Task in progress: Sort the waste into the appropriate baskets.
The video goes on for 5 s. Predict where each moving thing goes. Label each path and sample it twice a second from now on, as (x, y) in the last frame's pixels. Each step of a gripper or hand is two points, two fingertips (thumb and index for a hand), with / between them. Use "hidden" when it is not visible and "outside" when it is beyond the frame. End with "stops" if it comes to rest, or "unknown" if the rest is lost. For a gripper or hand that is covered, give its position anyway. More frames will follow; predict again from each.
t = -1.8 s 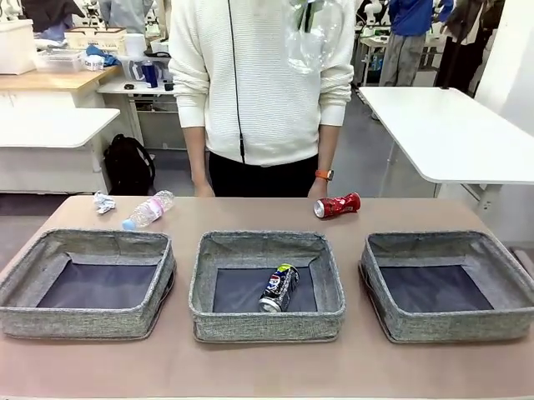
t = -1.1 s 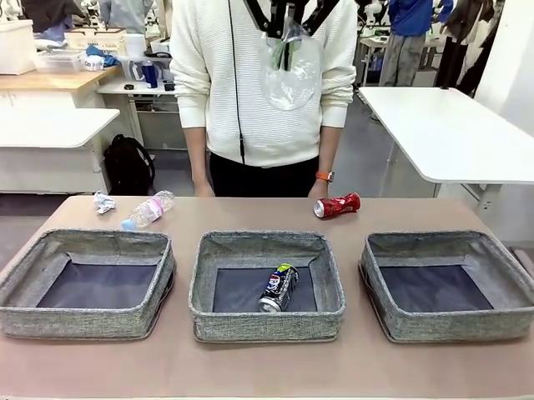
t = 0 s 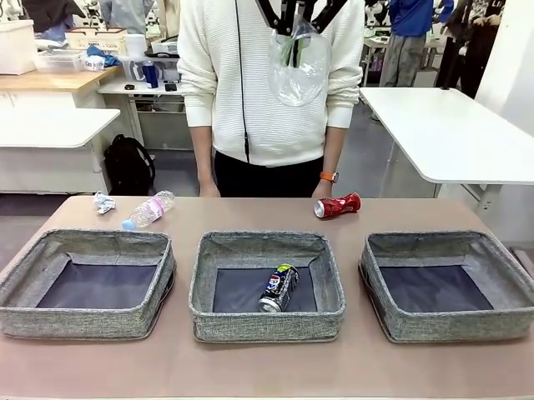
crushed clear plastic cup: (299, 66) (300, 66) (300, 66) (300, 66) (298, 68) (211, 119) (126, 170) (104, 208) (99, 223) (93, 262) (61, 288)
hand on the left: (219, 202)/(210, 212) (223, 198)/(214, 208) (204, 180)/(184, 190) (183, 184)/(142, 198) (179, 184)/(133, 198) (181, 185)/(136, 198) (182, 185)/(139, 199) (184, 187)/(141, 200) (182, 187)/(139, 202) (182, 187)/(139, 203) (187, 185)/(148, 201)
robot's right gripper: (292, 66)/(286, 66) (292, 66)/(286, 66) (292, 66)/(286, 66) (292, 66)/(286, 66) (291, 68)/(285, 67) (183, 129)/(179, 129) (122, 170)/(119, 171) (102, 207)/(100, 208) (99, 217)/(91, 225) (104, 206)/(88, 222) (110, 199)/(91, 217)

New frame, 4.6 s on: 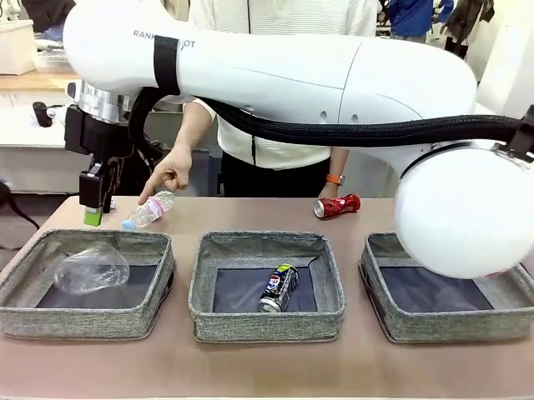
crushed clear plastic cup: (92, 270) (61, 286) (63, 279) stops
hand on the left: (182, 188)/(139, 203) (193, 184)/(163, 198) (217, 183)/(221, 190) (213, 191)/(211, 200) (209, 200)/(202, 209) (209, 201)/(202, 210) (224, 201)/(215, 210) (224, 200)/(215, 209) (224, 199)/(215, 208) (224, 198)/(214, 208) (207, 174)/(183, 184)
hand on the right: (318, 204)/(324, 213) (311, 203)/(318, 212) (300, 202)/(308, 212) (300, 201)/(307, 211) (300, 201)/(306, 211) (301, 201)/(309, 211) (312, 202)/(319, 212) stops
robot's right gripper: (102, 210)/(90, 222) (113, 194)/(92, 212) (145, 130)/(114, 126) (224, 116)/(199, 89) (270, 141)/(257, 110) (329, 147)/(326, 107) (468, 159)/(493, 102) (480, 171)/(502, 114) stops

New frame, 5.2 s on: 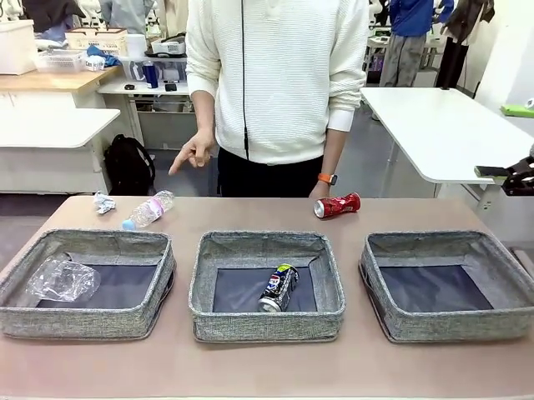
robot's left gripper: outside outside (12, 158)/outside (102, 197)/(63, 198) (107, 197)/(71, 200) (149, 193)/(121, 188) (152, 207)/(127, 197) (154, 211)/(130, 201) (156, 212)/(133, 201) (159, 214)/(138, 204) (155, 218)/(142, 210)

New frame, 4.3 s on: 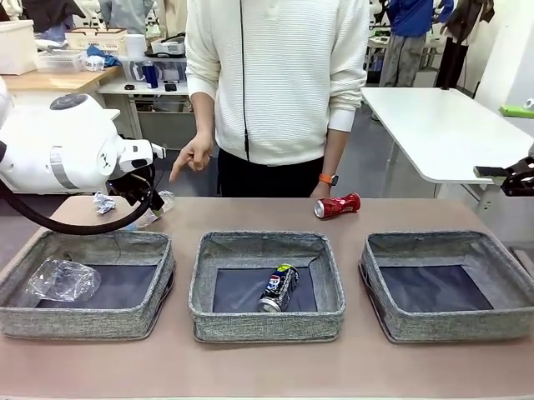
plastic bottle with blue cap: (150, 210) (150, 209) (149, 208) (146, 206) (131, 200) (130, 173) (133, 180) (174, 126) (239, 47) (278, 28) (278, 34)
hand on the left: (199, 168)/(170, 181) (199, 168)/(171, 181) (199, 168)/(171, 181) (200, 169)/(175, 181) (206, 171)/(189, 184) (199, 198)/(191, 203) (193, 202)/(186, 211) (198, 202)/(191, 211) (206, 202)/(199, 211) (218, 202)/(209, 211) (221, 202)/(212, 211)
hand on the right: (310, 204)/(317, 213) (309, 204)/(316, 213) (308, 204)/(315, 213) (306, 203)/(313, 212) (298, 202)/(306, 212) (292, 201)/(300, 211) (291, 202)/(299, 212) (294, 202)/(302, 212) (304, 202)/(311, 212) (308, 202)/(315, 212) (314, 203)/(321, 212)
robot's left gripper: (157, 213)/(135, 202) (151, 215)/(148, 213) (151, 213)/(148, 212) (152, 213)/(146, 210) (136, 206)/(129, 205) (138, 177)/(130, 182) (141, 184)/(133, 188) (189, 130)/(176, 133) (256, 62)/(241, 67) (290, 41)/(275, 47) (290, 45)/(275, 51)

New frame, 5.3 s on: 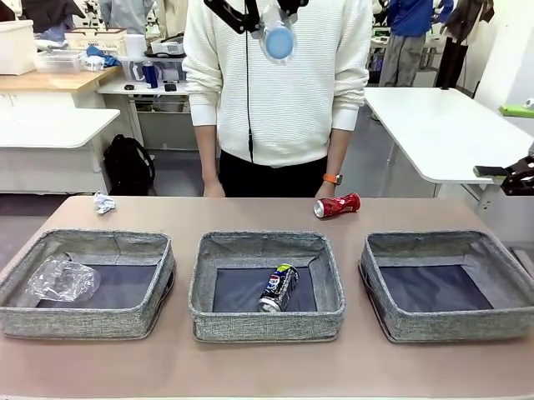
crushed clear plastic cup: (63, 279) (63, 279) (63, 279) (63, 279) (63, 279) (63, 279) (63, 279) (63, 279) (63, 279) (63, 279) (53, 284)
plastic bottle with blue cap: (277, 33) (277, 33) (278, 33) (274, 37) (265, 46) (237, 80) (136, 193) (73, 236) (73, 229) (95, 261) (127, 277)
hand on the left: (224, 202)/(214, 211) (210, 190)/(192, 200) (197, 179)/(169, 189) (188, 174)/(153, 184) (185, 177)/(147, 187) (183, 179)/(142, 190) (182, 178)/(141, 189) (181, 177)/(141, 188) (179, 177)/(140, 188) (178, 177)/(139, 188) (178, 179)/(143, 192)
robot's left gripper: (290, 45)/(275, 51) (290, 45)/(275, 51) (290, 45)/(275, 51) (290, 45)/(275, 51) (290, 45)/(275, 51) (251, 93)/(237, 94) (143, 210)/(130, 211) (71, 231)/(56, 237) (84, 233)/(70, 238) (96, 224)/(67, 236) (110, 209)/(61, 231)

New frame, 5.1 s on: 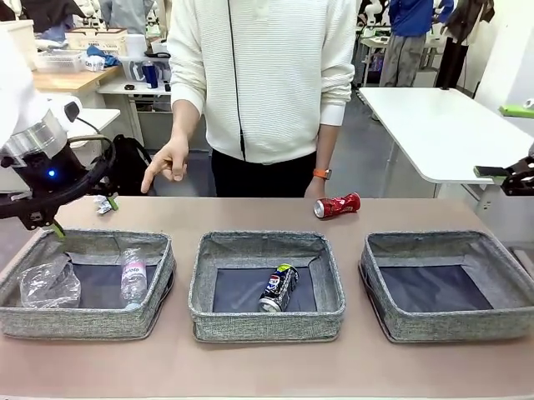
hand on the left: (178, 179)/(143, 193) (184, 187)/(160, 199) (191, 195)/(176, 205) (198, 201)/(190, 210) (208, 201)/(199, 210) (217, 202)/(208, 211) (221, 202)/(211, 211) (222, 202)/(213, 211) (220, 202)/(211, 211) stops
hand on the right: (305, 201)/(312, 211) (299, 201)/(306, 211) (293, 200)/(301, 210) (290, 200)/(297, 210) (296, 200)/(304, 210) (302, 201)/(310, 211) (304, 186)/(312, 199) (305, 167)/(313, 183) (302, 156)/(330, 177) (300, 153)/(331, 175) (299, 152)/(329, 175)
robot's left gripper: (113, 206)/(64, 229) (153, 138)/(122, 177) (97, 41)/(114, 105) (32, 125)/(46, 178) (41, 122)/(54, 175) stops
robot's right gripper: (477, 169)/(500, 112) (477, 169)/(500, 112) (477, 169)/(500, 112) (477, 169)/(500, 113) (477, 169)/(500, 112) (477, 169)/(500, 112) (477, 169)/(500, 112) (477, 169)/(500, 112) (477, 169)/(500, 112) (477, 169)/(500, 112) (452, 176)/(454, 132)

